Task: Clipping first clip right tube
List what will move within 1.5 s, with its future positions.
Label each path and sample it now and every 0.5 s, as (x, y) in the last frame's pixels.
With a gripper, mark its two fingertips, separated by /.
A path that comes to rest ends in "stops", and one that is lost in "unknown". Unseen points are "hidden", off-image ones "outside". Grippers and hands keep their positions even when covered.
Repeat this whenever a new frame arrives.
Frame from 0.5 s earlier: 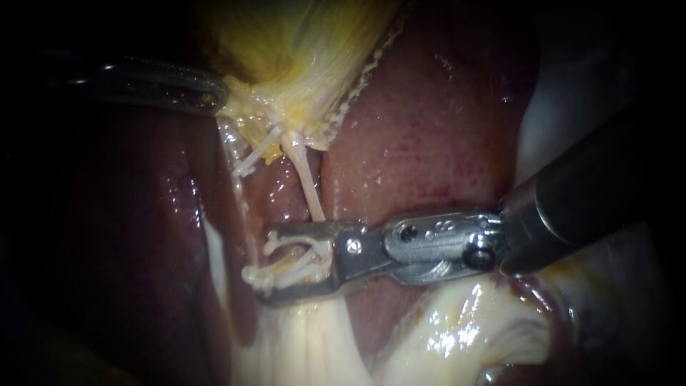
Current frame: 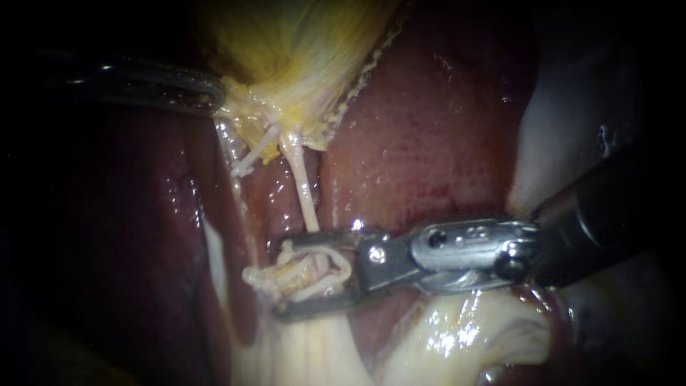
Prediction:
white surgical clip: (318, 269) (378, 247) (351, 255) (324, 264)
right gripper: (284, 244)/(278, 312) (342, 223)/(338, 289) (316, 234)/(311, 297) (290, 245)/(284, 305)

